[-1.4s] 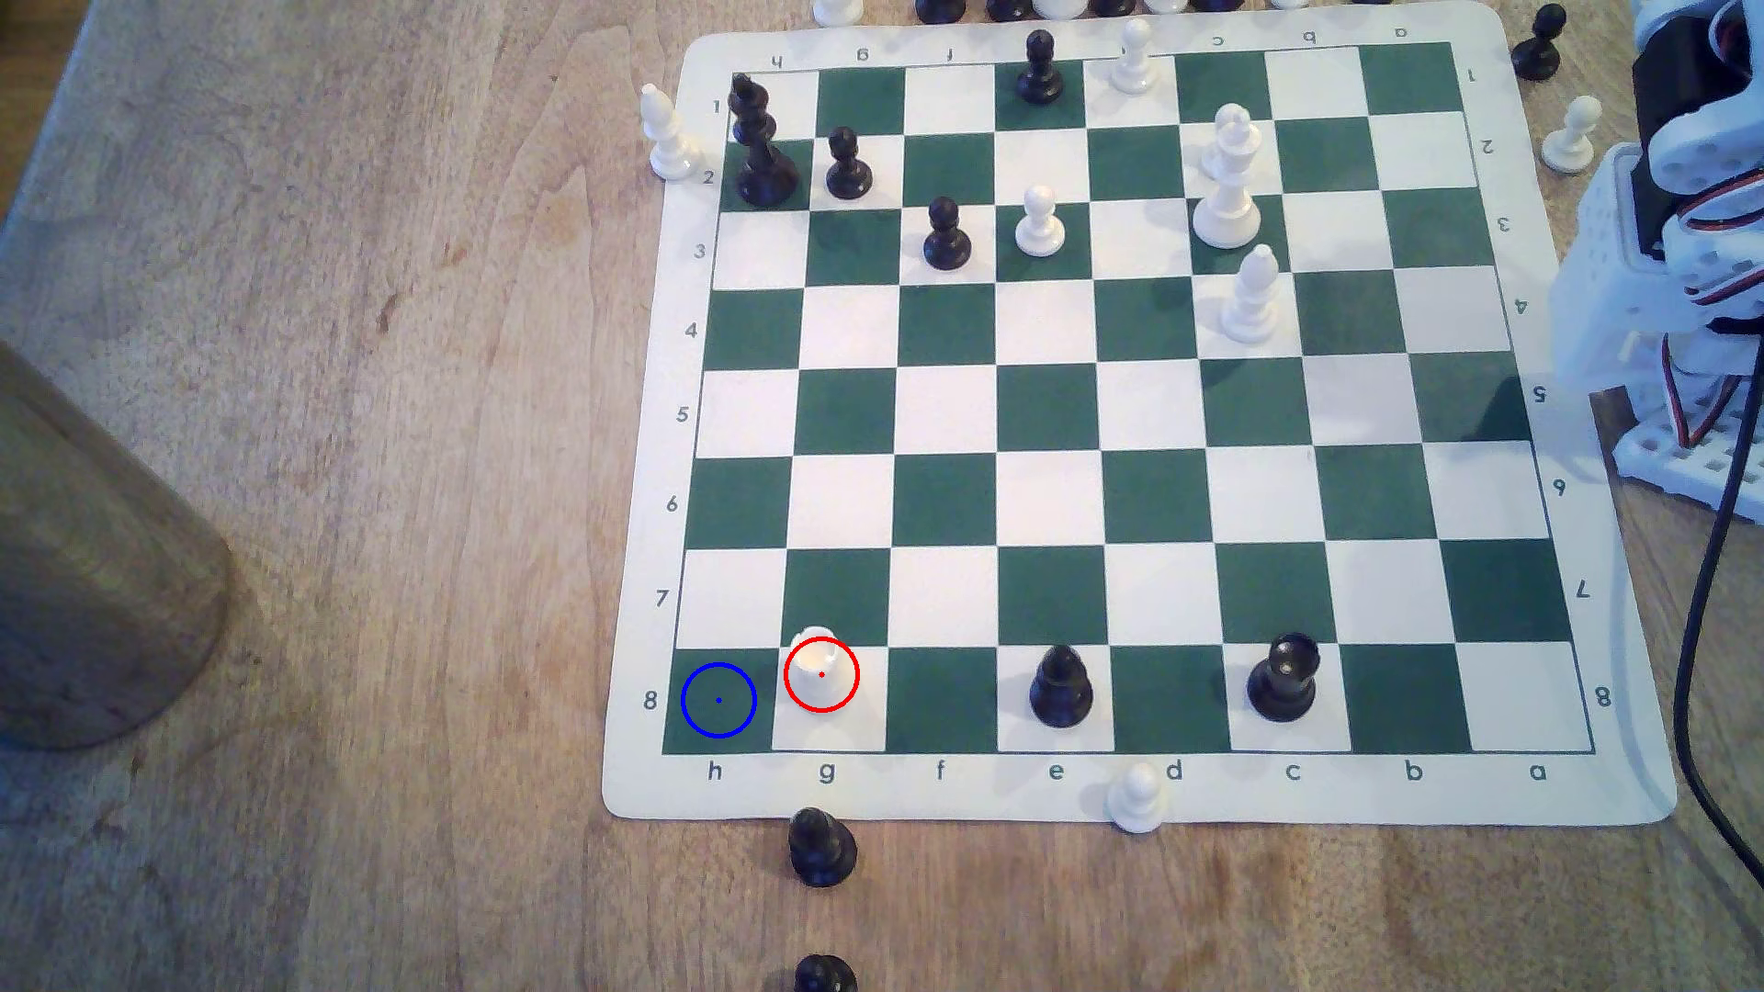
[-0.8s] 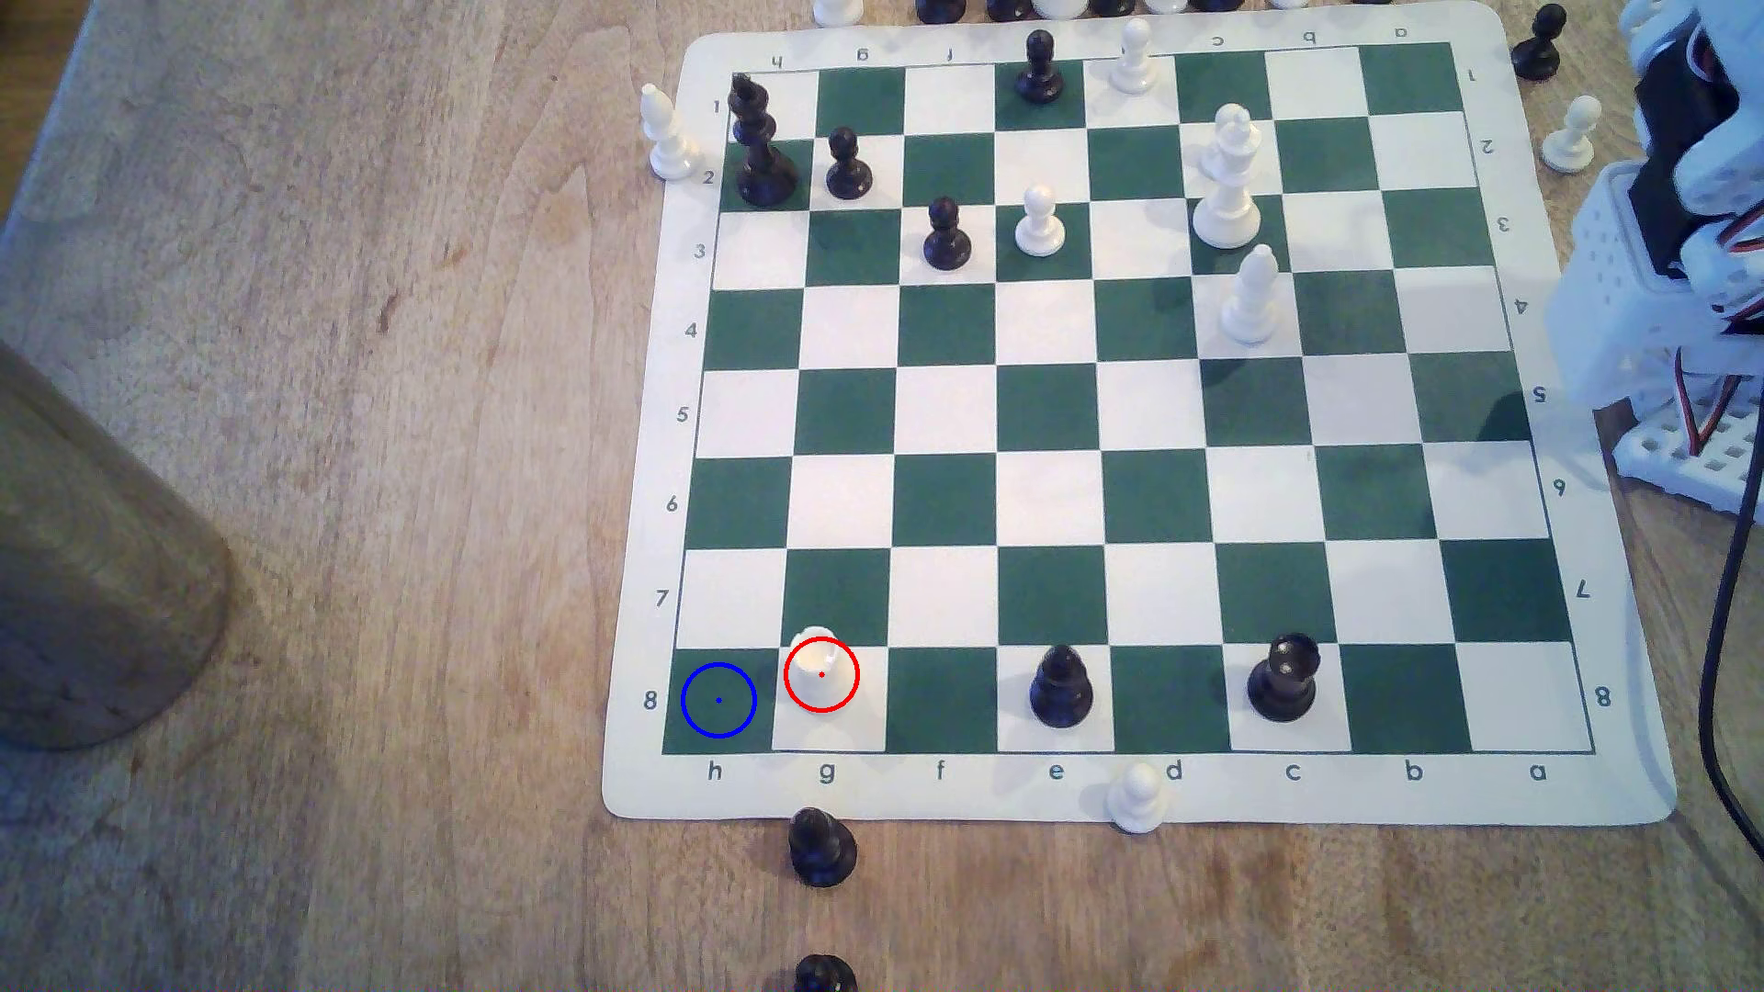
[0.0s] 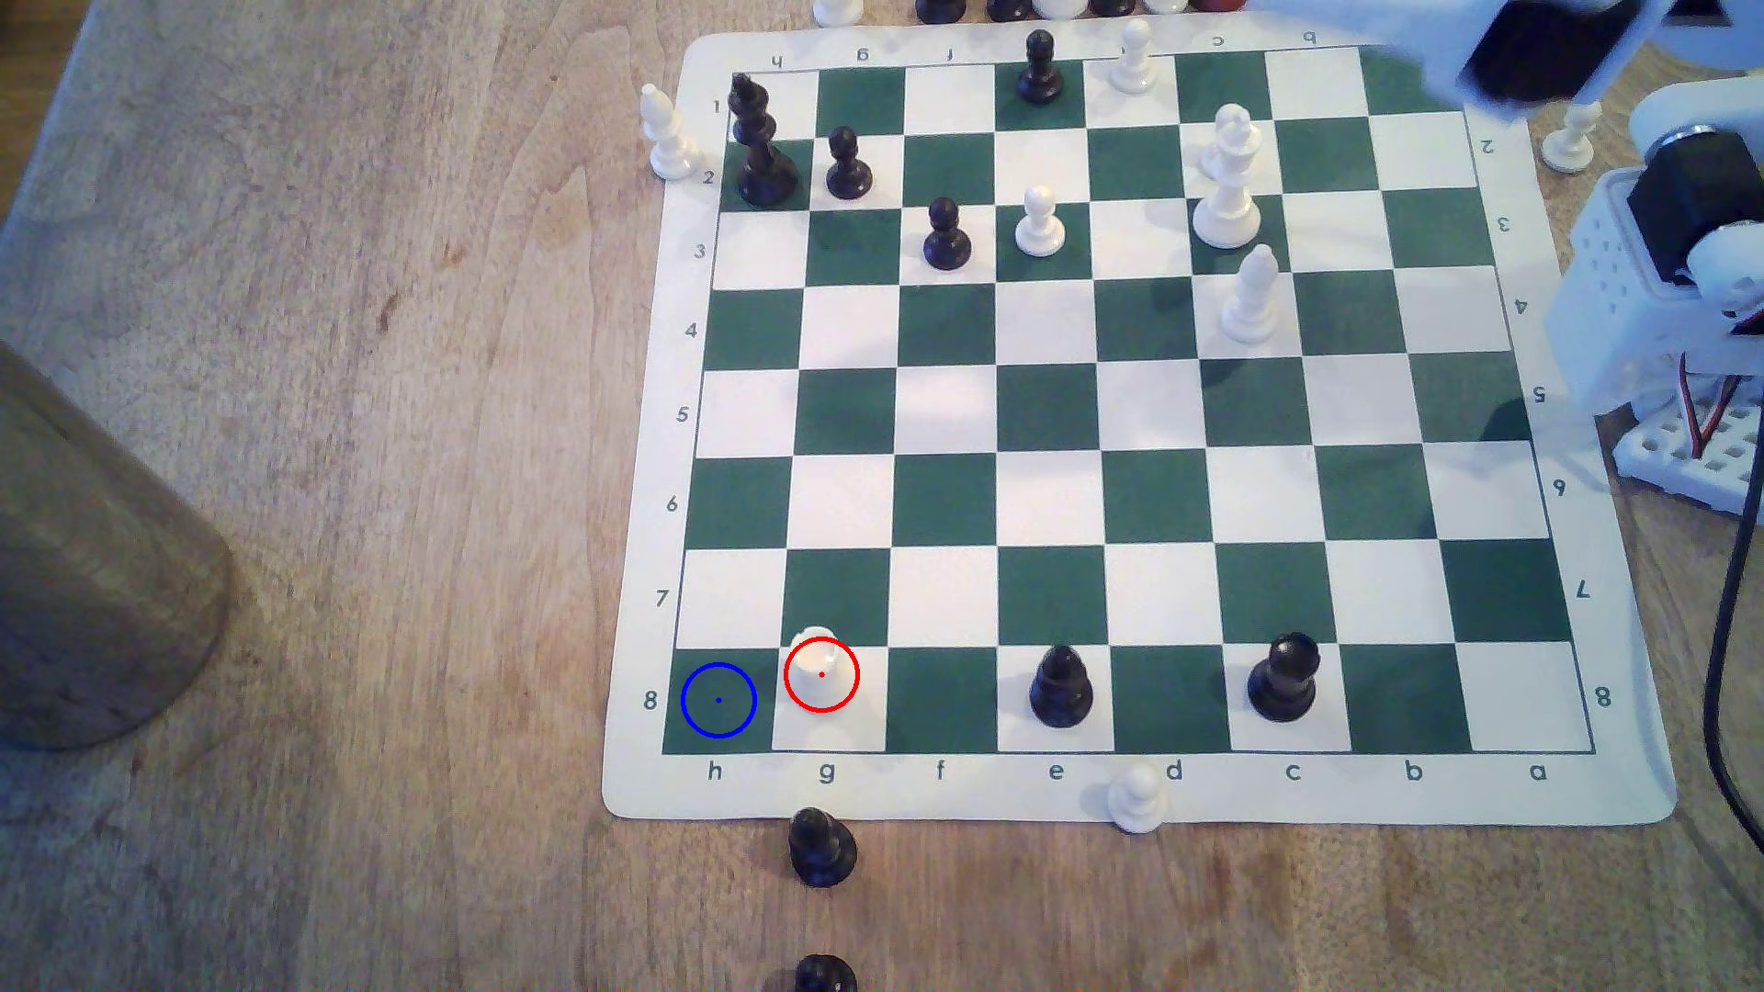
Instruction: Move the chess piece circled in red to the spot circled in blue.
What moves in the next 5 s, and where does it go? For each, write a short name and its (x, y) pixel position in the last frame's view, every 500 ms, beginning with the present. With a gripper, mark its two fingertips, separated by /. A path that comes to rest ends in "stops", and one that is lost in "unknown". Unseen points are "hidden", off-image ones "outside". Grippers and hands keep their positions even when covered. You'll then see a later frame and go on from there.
white chess piece: (819, 675) (819, 675) (819, 675) (819, 675) (819, 675) (819, 675) (819, 675) (820, 670) (813, 658) (815, 654) (759, 635)
gripper: outside (1018, 364)/(1035, 403) (915, 483)/(931, 531) (865, 559)/(876, 608) (847, 624)/(860, 677) (810, 636)/(821, 690) (787, 647)/(797, 696) (782, 647)/(791, 694) (792, 659)/(798, 691) (797, 659)/(801, 677) (744, 634)/(748, 653)

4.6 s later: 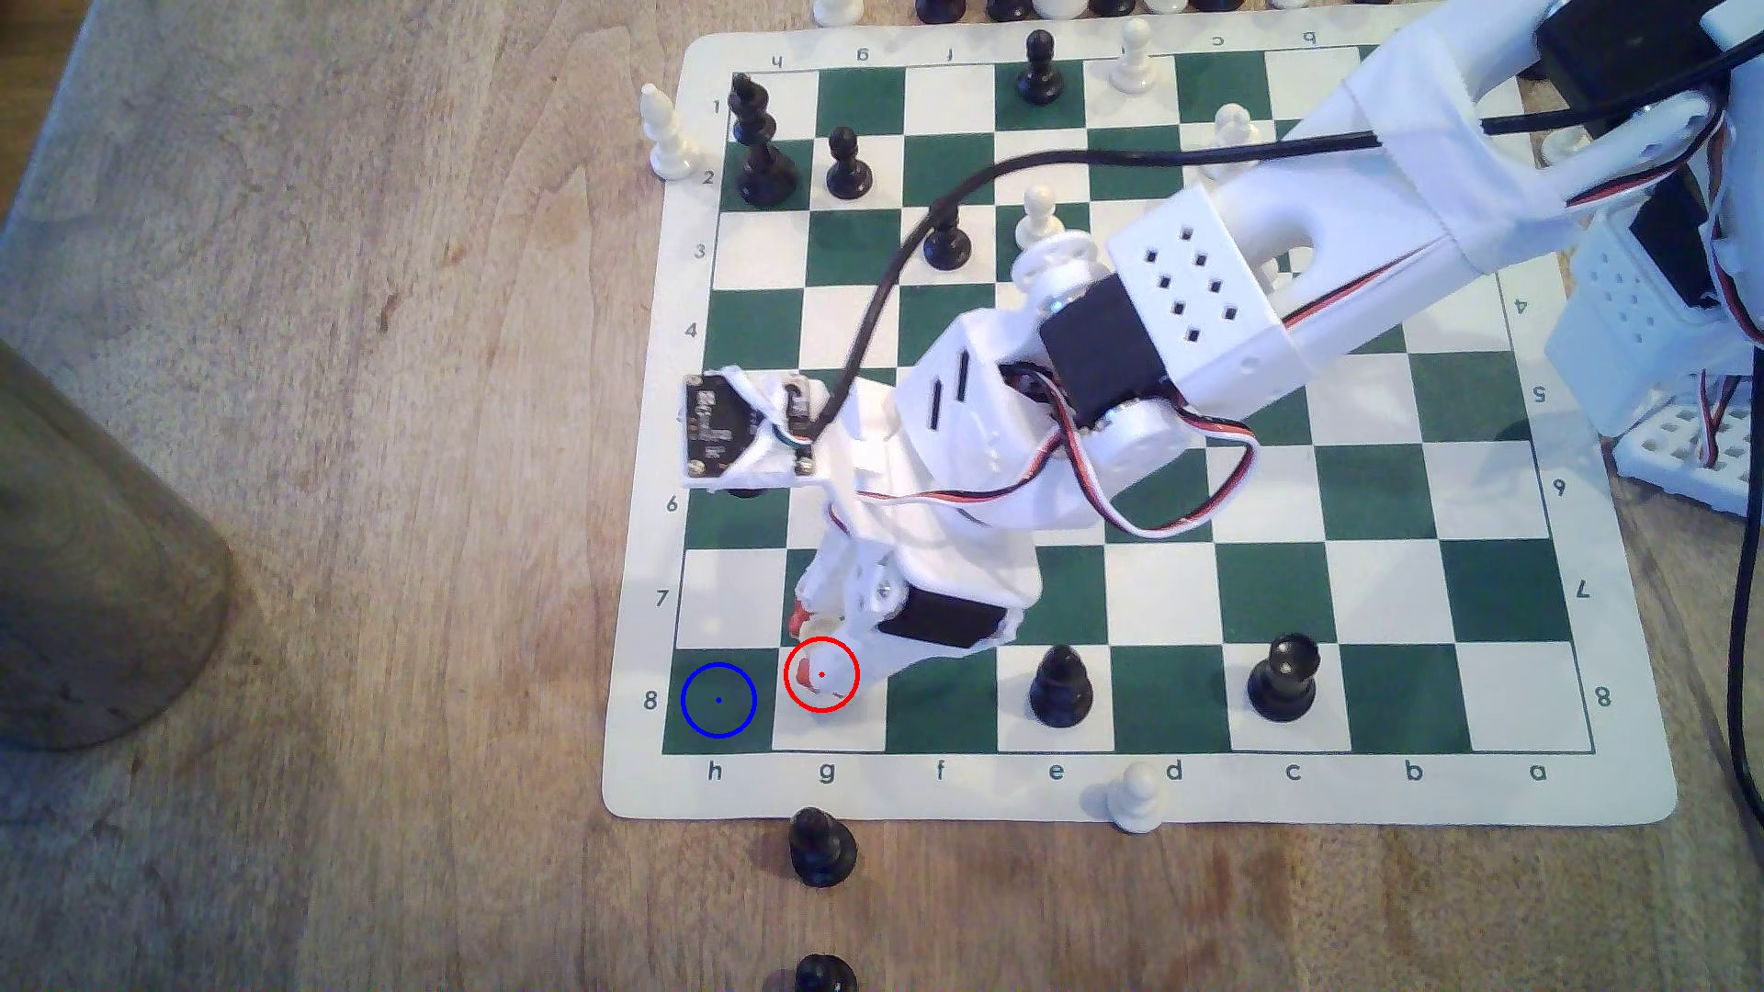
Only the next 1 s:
white chess piece: (816, 653) (744, 631) (711, 678)
gripper: (793, 655)/(797, 674) (721, 636)/(724, 656) (686, 667)/(689, 686)

